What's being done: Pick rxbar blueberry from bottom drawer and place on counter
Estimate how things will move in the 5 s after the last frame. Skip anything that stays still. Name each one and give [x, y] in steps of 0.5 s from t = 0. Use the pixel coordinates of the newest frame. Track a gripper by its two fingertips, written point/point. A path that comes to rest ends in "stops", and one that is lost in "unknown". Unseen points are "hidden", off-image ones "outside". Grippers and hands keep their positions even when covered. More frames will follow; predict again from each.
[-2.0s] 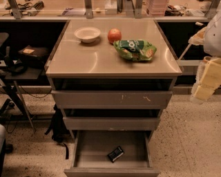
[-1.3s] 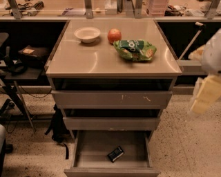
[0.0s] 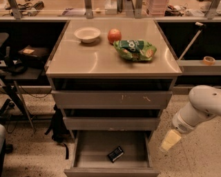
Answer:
robot gripper: [163, 150]/[173, 120] [159, 152]/[170, 124] [149, 152]/[158, 126] [136, 151]/[143, 127] [131, 151]/[138, 127] [127, 160]/[135, 136] [123, 162]/[134, 141] [120, 163]/[134, 143] [114, 163]/[130, 145] [109, 162]/[128, 147] [109, 159]/[130, 146]

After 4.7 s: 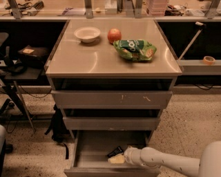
robot gripper: [109, 161]/[129, 147] [109, 158]/[131, 146] [108, 158]/[130, 146] [105, 159]/[127, 147] [104, 159]/[126, 146] [102, 158]/[124, 145] [101, 159]/[123, 145] [100, 159]/[121, 144] [100, 159]/[121, 143] [99, 159]/[119, 143] [97, 160]/[117, 143]

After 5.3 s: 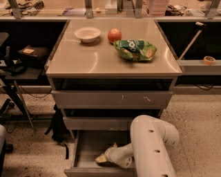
robot gripper: [96, 160]/[115, 143] [96, 161]/[117, 144] [96, 161]/[117, 145] [102, 159]/[123, 145] [105, 158]/[127, 145] [103, 160]/[125, 147] [102, 160]/[124, 147] [104, 159]/[125, 147] [104, 159]/[125, 147] [106, 156]/[122, 147] [109, 154]/[119, 148]

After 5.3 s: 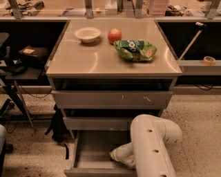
dark blue rxbar: [116, 154] [115, 155] [115, 156] hidden hidden hidden hidden [113, 147] [112, 145] [117, 137] [133, 115]
robot gripper: [110, 153]/[117, 148] [113, 151]/[115, 150] [113, 152]/[115, 151] [104, 149]/[106, 148] [97, 152]/[99, 151] [93, 156]/[96, 156] [95, 153]/[98, 152] [107, 145]/[110, 145] [112, 139]/[114, 139] [117, 131]/[119, 131] [132, 107]/[135, 108]

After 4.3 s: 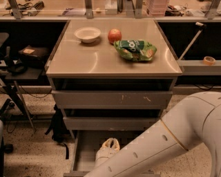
dark blue rxbar: [112, 145] [128, 122] [144, 94] [131, 67] [124, 62] [120, 67] [116, 68] [114, 67] stops
robot gripper: [112, 139]/[114, 139] [127, 115]/[130, 115] [141, 82]/[144, 83] [128, 50]/[132, 51] [121, 44]/[124, 45] [115, 50]/[119, 51] [111, 54]/[114, 55] [108, 56]/[111, 57] [108, 56]/[110, 57] [108, 56]/[110, 57] [99, 56]/[117, 59]

